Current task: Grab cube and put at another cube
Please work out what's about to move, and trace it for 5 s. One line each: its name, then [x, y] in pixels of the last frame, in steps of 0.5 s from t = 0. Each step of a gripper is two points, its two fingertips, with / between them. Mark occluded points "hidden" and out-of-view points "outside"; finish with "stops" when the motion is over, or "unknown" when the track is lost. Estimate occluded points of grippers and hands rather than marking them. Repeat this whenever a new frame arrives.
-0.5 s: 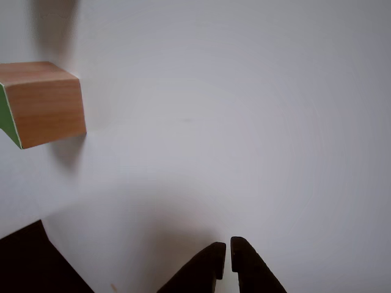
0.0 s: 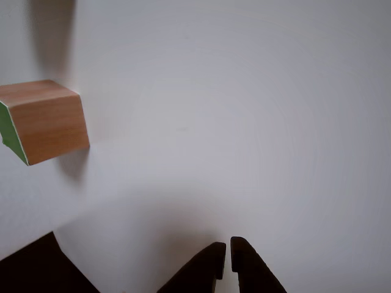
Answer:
wooden cube with green face: [43, 120] [96, 130] [149, 139] [169, 126] [163, 165] [155, 212] [159, 224] [166, 228] [172, 231] stops
black robot gripper: [222, 244]/[235, 237] [190, 238]/[235, 236] [157, 232]/[235, 234] [29, 253]/[235, 234] [26, 254]/[235, 234] [24, 254]/[235, 234] [46, 251]/[235, 234] [73, 246]/[236, 234] [100, 242]/[236, 234] stops

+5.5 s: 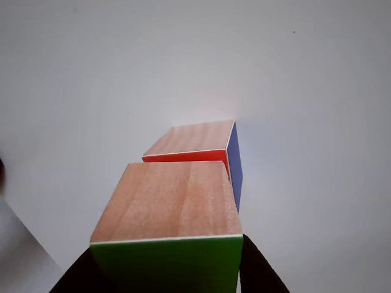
wooden cube with green face: [172, 231] [164, 235] [169, 211] hidden hidden hidden hidden hidden hidden hidden hidden
black robot gripper: [100, 242]/[236, 234] [86, 240]/[235, 233] [62, 242]/[235, 233] [62, 243]/[235, 233] [107, 241]/[234, 234] [221, 243]/[234, 237] stops

